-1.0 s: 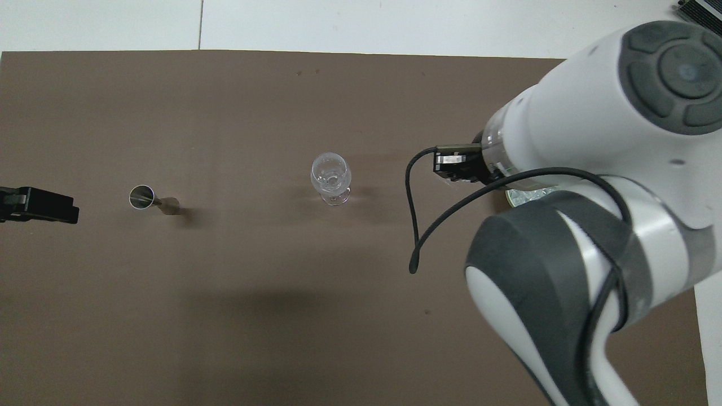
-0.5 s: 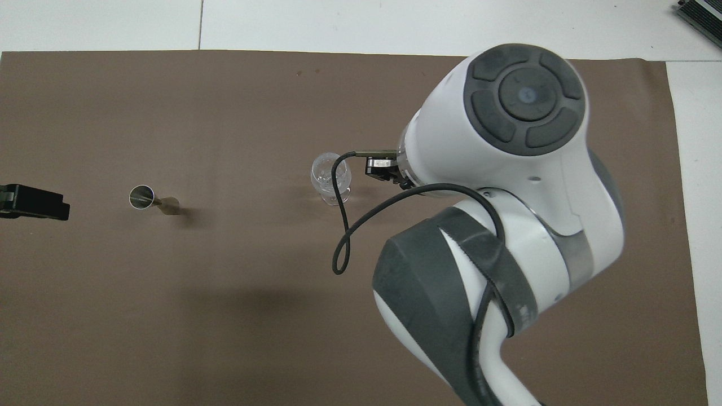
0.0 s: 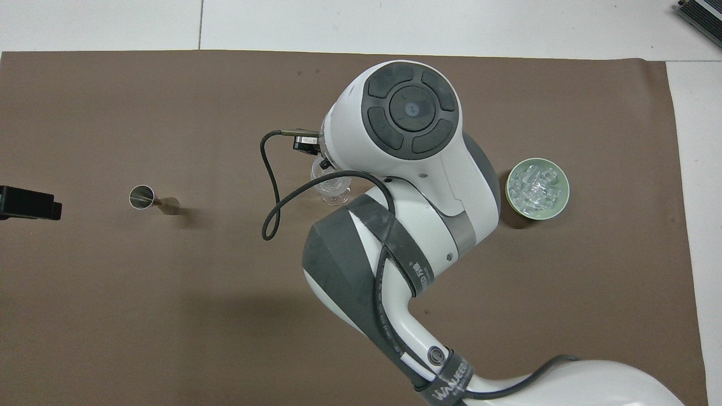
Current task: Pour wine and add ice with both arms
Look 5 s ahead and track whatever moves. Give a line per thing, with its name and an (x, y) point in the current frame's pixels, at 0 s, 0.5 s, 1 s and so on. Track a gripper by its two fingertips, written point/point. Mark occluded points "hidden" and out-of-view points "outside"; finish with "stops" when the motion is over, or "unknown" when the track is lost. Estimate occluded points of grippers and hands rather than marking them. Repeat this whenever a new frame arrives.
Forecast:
robot's right gripper: (342, 152)/(328, 150) (338, 152)/(324, 150) (333, 161)/(320, 159) (335, 166)/(322, 163) (344, 168)/(315, 163) (360, 163)/(308, 155) (428, 158)/(372, 148) (518, 174)/(461, 171) (579, 167)/(522, 169) (606, 170)/(547, 168) (614, 169)/(555, 166)

